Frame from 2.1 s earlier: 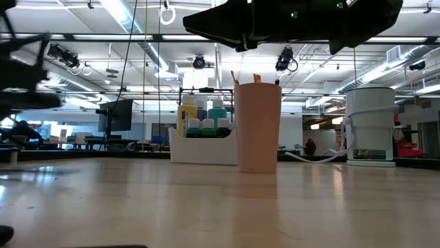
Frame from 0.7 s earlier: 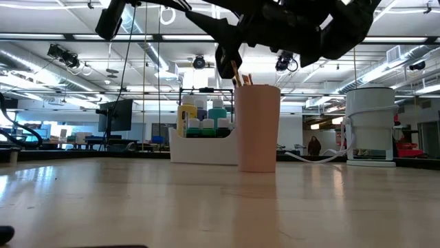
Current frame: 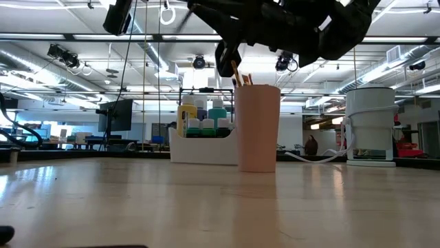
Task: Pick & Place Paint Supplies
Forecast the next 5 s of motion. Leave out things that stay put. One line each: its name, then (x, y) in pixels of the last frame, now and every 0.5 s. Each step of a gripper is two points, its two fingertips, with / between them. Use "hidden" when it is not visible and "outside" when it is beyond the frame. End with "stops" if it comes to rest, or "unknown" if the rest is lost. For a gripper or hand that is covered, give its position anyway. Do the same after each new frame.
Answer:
black-handled paintbrush: (194, 8) (201, 5) (225, 17) (256, 53) (258, 84) (256, 106) (255, 118) stops
robot's left gripper: (198, 0)/(198, 2) outside outside (125, 14)/(122, 13) (118, 23)/(114, 21) (82, 70)/(81, 66) outside outside outside outside outside
robot's right gripper: outside/(190, 4) outside outside (252, 32)/(252, 32) (245, 63)/(245, 65) (237, 54)/(236, 59) (237, 56)/(236, 61) (237, 56)/(236, 60) (237, 54)/(235, 58) (234, 48)/(232, 52) (231, 44)/(230, 48)

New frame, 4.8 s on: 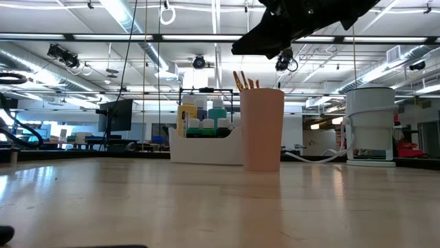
black-handled paintbrush: hidden hidden (117, 54) (181, 20) (186, 40) (173, 164) (144, 167) (141, 167) (141, 167) (150, 137) (147, 40)
robot's left gripper: outside (19, 116)/(18, 116) outside outside outside outside (173, 83)/(179, 82) (182, 158)/(191, 159) (181, 167)/(186, 167) (190, 127)/(190, 127) (176, 14)/(177, 14)
robot's right gripper: (233, 47)/(232, 52) (231, 42)/(230, 46) (226, 27)/(226, 34) outside/(205, 7) outside (206, 6)/(205, 16) (207, 5)/(205, 16) (208, 7)/(205, 17) stops

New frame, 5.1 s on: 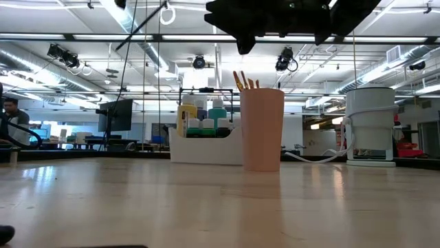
black-handled paintbrush: (146, 21) (184, 6) (190, 6) (192, 6) (192, 6) (218, 15) (258, 44) (272, 85) (274, 115) (274, 122) (273, 124)
robot's left gripper: outside outside outside outside outside outside outside (187, 33)/(190, 27) (152, 63)/(147, 51) (52, 82)/(19, 67) outside
robot's right gripper: (207, 8)/(205, 18) outside outside outside outside outside (261, 12)/(261, 12) (267, 52)/(267, 52) (275, 61)/(274, 63) (273, 48)/(269, 56) (276, 46)/(273, 54)

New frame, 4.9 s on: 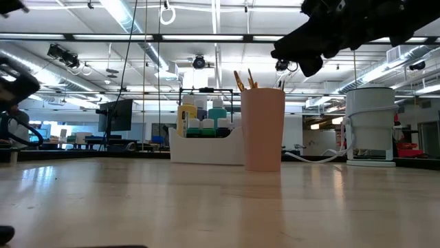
black-handled paintbrush: (103, 247) (103, 247) (103, 247) (103, 247) (103, 247) hidden hidden (290, 25) (300, 27) (299, 36) (293, 39)
robot's left gripper: outside outside outside outside outside outside (158, 25)/(158, 26) (246, 3)/(246, 3) (265, 2)/(265, 3) (266, 10)/(266, 11) (267, 13)/(265, 17)
robot's right gripper: (274, 46)/(271, 54) (279, 46)/(276, 53) (279, 46)/(276, 53) (279, 46)/(276, 53) (280, 45)/(276, 52) outside outside outside/(280, 24) (283, 10)/(274, 32) (278, 18)/(273, 30) (272, 28)/(272, 29)

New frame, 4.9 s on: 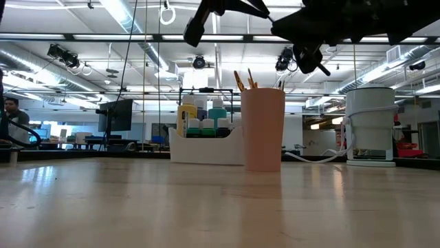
black-handled paintbrush: (296, 42) (284, 29) (258, 41) (262, 99) (262, 114) (262, 118) (261, 123) stops
black-handled paintbrush: hidden hidden hidden hidden hidden hidden hidden hidden hidden (157, 138) (191, 114)
robot's left gripper: (266, 13)/(265, 16) outside/(260, 2) (202, 12)/(200, 11) (158, 52)/(154, 46) (42, 27)/(27, 6) outside outside outside outside (12, 180)/(11, 181) (105, 147)/(105, 147)
robot's right gripper: (273, 27)/(272, 29) (265, 13)/(265, 15) (245, 24)/(246, 25) (238, 61)/(239, 63) (237, 61)/(239, 64) (237, 60)/(239, 62) (237, 61)/(239, 62) (237, 60)/(239, 61) (236, 57)/(238, 59) (238, 38)/(236, 42) (237, 18)/(231, 26)

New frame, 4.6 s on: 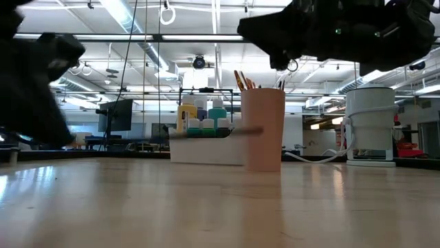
black-handled paintbrush: (157, 138) (200, 107) (243, 77) (286, 47) (284, 54) (283, 60) (284, 61) (300, 10) (272, 22) (263, 71) (262, 87)
robot's left gripper: (54, 146)/(53, 147) (120, 141)/(120, 141) (198, 50)/(198, 51) (216, 35)/(216, 35) (228, 32)/(228, 32) (231, 31)/(231, 32) (235, 9)/(234, 22) outside outside (167, 21)/(163, 15) (167, 27)/(164, 23)
robot's right gripper: (239, 25)/(237, 31) (230, 31)/(225, 39) (233, 47)/(227, 64) (243, 14)/(236, 51) (242, 24)/(236, 49) (238, 52)/(237, 53) (239, 54)/(239, 54) outside outside (244, 39)/(244, 40) (243, 44)/(244, 46)

